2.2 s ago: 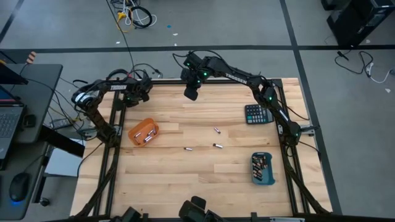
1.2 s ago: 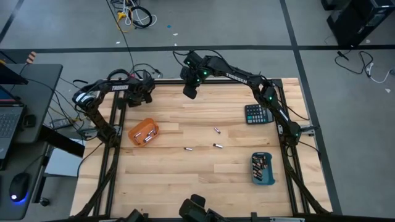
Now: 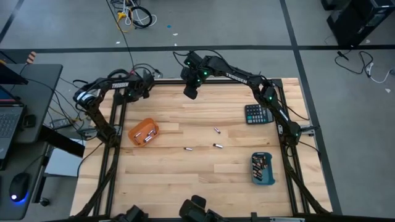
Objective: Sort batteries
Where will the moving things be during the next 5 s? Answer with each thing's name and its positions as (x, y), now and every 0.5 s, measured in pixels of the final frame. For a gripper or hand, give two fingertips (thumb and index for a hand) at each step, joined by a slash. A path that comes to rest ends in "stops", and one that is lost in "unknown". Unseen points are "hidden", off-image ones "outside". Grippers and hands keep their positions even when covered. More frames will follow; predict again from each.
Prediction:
robot's left gripper: (129, 100)/(129, 100) (129, 101)/(129, 101) (131, 101)/(131, 101) (133, 95)/(133, 95) (115, 65)/(115, 65) (105, 63)/(105, 63) (107, 62)/(107, 62) (129, 61)/(129, 61) (159, 76)/(159, 76) (147, 87)/(147, 87) (149, 96)/(149, 96)
robot's right gripper: (185, 91)/(185, 91) (185, 91)/(185, 91) (185, 91)/(185, 91) (183, 87)/(183, 87) (164, 88)/(164, 88) (150, 86)/(150, 86) (148, 90)/(148, 90) (179, 85)/(179, 85) (200, 81)/(200, 81) stops

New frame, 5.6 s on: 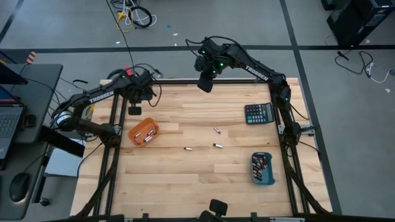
robot's left gripper: (137, 99)/(137, 99) (131, 101)/(131, 101) (134, 102)/(134, 102) (137, 102)/(137, 104) (133, 97)/(134, 102) (134, 97)/(135, 102) (134, 98)/(135, 104) (134, 100)/(134, 103) (140, 100)/(140, 101) (145, 102)/(145, 102) (156, 85)/(156, 85)
robot's right gripper: (200, 81)/(200, 81) (199, 82)/(199, 82) (199, 84)/(199, 84) (201, 86)/(201, 86) (200, 86)/(200, 86) (199, 88)/(199, 88) (196, 89)/(196, 89) (196, 89)/(196, 89) (196, 88)/(196, 88) (196, 89)/(196, 89) (196, 84)/(196, 84)

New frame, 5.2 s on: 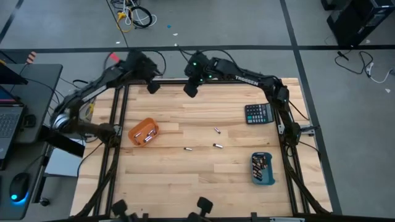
operator's left hand: outside outside outside outside (130, 204)/(130, 191) (130, 203)/(130, 187) (130, 203)/(131, 189) (130, 205)/(131, 193) (130, 207)/(129, 196) (130, 209)/(128, 199) (129, 212)/(127, 202)
robot's left gripper: (156, 75)/(157, 75) (147, 75)/(147, 75) (155, 86)/(155, 86) (159, 90)/(159, 90) (160, 88)/(160, 88) (160, 84)/(160, 87) (161, 85)/(160, 89) (161, 88)/(160, 91) (162, 91)/(162, 91) (163, 92)/(163, 96) (160, 94)/(160, 94)
robot's right gripper: (188, 84)/(188, 84) (170, 82)/(170, 82) (168, 90)/(168, 90) (188, 83)/(188, 83) (190, 86)/(190, 86) (189, 86)/(189, 86) (189, 87)/(189, 87) (189, 88)/(189, 88) (191, 91)/(191, 91) (190, 96)/(190, 96) (190, 102)/(190, 102)

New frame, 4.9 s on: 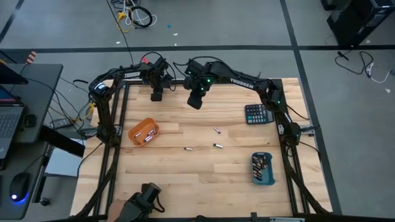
bystander's left hand: outside outside outside outside outside outside outside outside outside (50, 8)/(46, 9) (94, 6)/(90, 8)
robot's left gripper: (161, 93)/(161, 94) (161, 94)/(161, 94) (165, 89)/(165, 89) (150, 118)/(150, 118) (144, 124)/(145, 127) (152, 123)/(154, 127) (163, 128)/(163, 133) (158, 141)/(159, 145) (154, 143)/(154, 147) (155, 143)/(156, 148) (157, 144)/(158, 148)
robot's right gripper: (190, 102)/(190, 102) (191, 98)/(191, 98) (197, 97)/(197, 97) (197, 103)/(197, 103) (192, 113)/(192, 113) (203, 130)/(203, 130) (189, 149)/(189, 149) (180, 149)/(180, 148) (188, 151)/(189, 145) stops

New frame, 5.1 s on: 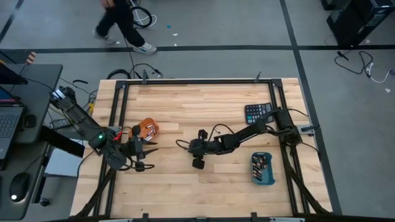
bystander's left hand: (114, 6)/(109, 8) outside outside (201, 15)/(197, 17) (217, 29)/(213, 32) (221, 33)/(218, 36) (235, 31)/(232, 35) (229, 44)/(227, 48) (224, 48)/(220, 51) (225, 47)/(222, 50) outside
bystander's right hand: outside outside outside outside outside (276, 35)/(280, 39) (291, 65)/(299, 72) (290, 77)/(299, 83) (284, 77)/(297, 83) (286, 72)/(291, 77) outside
robot's left gripper: (158, 144)/(158, 148) (159, 144)/(160, 149) (165, 147)/(165, 151) (172, 146)/(172, 150) (152, 158)/(153, 162) (136, 151)/(136, 155) (137, 148)/(138, 153) (142, 150)/(141, 155) (140, 153)/(140, 155) (144, 160)/(144, 160) (148, 146)/(148, 146)
robot's right gripper: (189, 151)/(190, 146) (190, 148)/(190, 148) (187, 146)/(187, 146) (183, 146)/(183, 146) (185, 145)/(185, 145) stops

